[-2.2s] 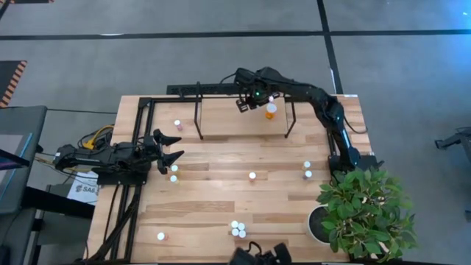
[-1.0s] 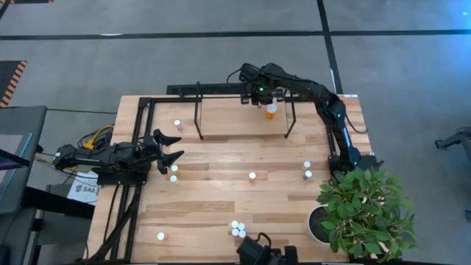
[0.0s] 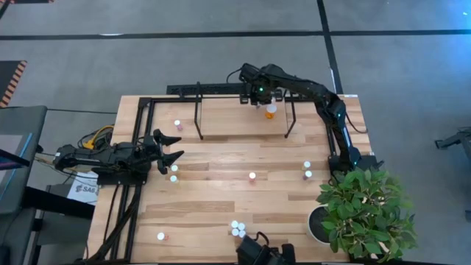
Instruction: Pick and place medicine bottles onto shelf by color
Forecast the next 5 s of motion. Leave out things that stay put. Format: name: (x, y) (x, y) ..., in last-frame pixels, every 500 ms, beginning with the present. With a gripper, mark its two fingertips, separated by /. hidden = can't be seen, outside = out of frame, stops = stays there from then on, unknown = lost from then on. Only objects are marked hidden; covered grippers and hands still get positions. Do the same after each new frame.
robot's right gripper: (255, 105)/(261, 105) (255, 105)/(260, 104) (255, 105)/(260, 104) (255, 106)/(261, 105) (254, 104)/(262, 103) (257, 106)/(267, 104) (258, 116)/(267, 112) (246, 146)/(257, 144) (243, 178)/(254, 175) (250, 195)/(261, 190) (255, 213)/(266, 207)

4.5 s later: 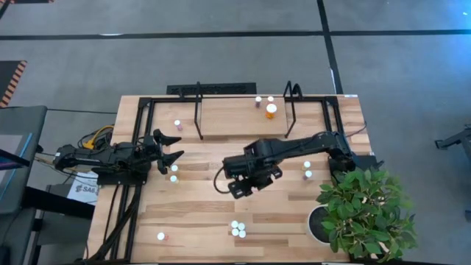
robot's right gripper: (250, 195)/(261, 190) (255, 213)/(266, 207) (251, 229)/(262, 222) (251, 228)/(261, 224) (245, 235)/(253, 230) (243, 243)/(251, 237) (240, 242)/(251, 233) (240, 242)/(255, 228) (239, 245)/(253, 231) (239, 241)/(252, 230) (238, 239)/(248, 231)

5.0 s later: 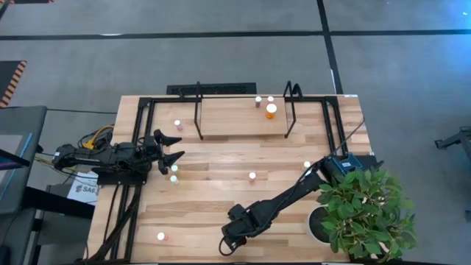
pink medicine bottle with white cap: hidden hidden hidden hidden hidden (255, 130) (256, 122) (256, 119) (257, 117) stops
robot's right gripper: (238, 239)/(248, 231) (240, 238)/(245, 234) (249, 241)/(254, 236) (259, 209)/(264, 205) (252, 172)/(258, 170) (250, 130)/(256, 130) (256, 123)/(262, 124) (254, 118)/(260, 120) stops

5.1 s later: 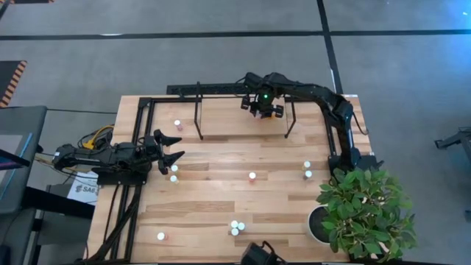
robot's right gripper: (254, 117)/(260, 118) (254, 116)/(261, 118) (252, 116)/(262, 118) (259, 123)/(271, 124) (264, 128)/(277, 130) (286, 145)/(298, 150) (300, 159)/(312, 162) (299, 166)/(311, 169) (297, 166)/(307, 169) (299, 167)/(304, 169) (296, 165)/(302, 167)

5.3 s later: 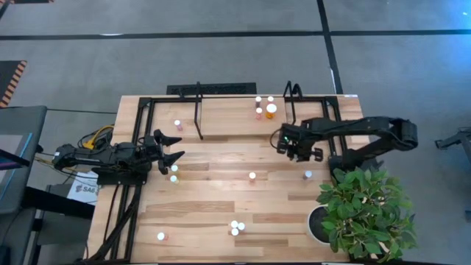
yellow medicine bottle with white cap: (295, 157) (282, 147) (271, 139) (268, 134) hidden hidden hidden hidden hidden hidden hidden
robot's right gripper: (289, 161)/(295, 162) (277, 152)/(283, 153) (267, 142)/(273, 143) (262, 135)/(268, 134) (269, 131)/(274, 128) (270, 128)/(274, 124) (269, 129)/(272, 124) (271, 130)/(274, 125) (269, 128)/(273, 123) stops

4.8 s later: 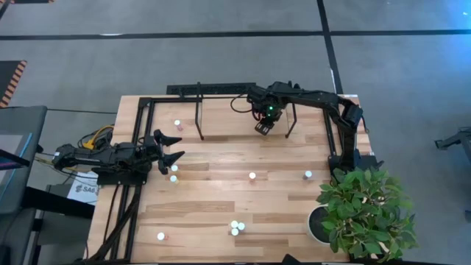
pink medicine bottle with white cap: (252, 177) (252, 177) (252, 177) (252, 177) (252, 177) (252, 177) (252, 177) (252, 177) (253, 177) (254, 175) (256, 161)
robot's right gripper: (268, 127)/(271, 122) (266, 127)/(269, 122) (265, 128)/(270, 120) (268, 125)/(275, 116) (271, 125)/(281, 117) (259, 147)/(271, 142) (249, 169)/(262, 167) (246, 177)/(259, 177) (248, 176)/(258, 176) (250, 175)/(256, 175) (253, 162)/(259, 162)

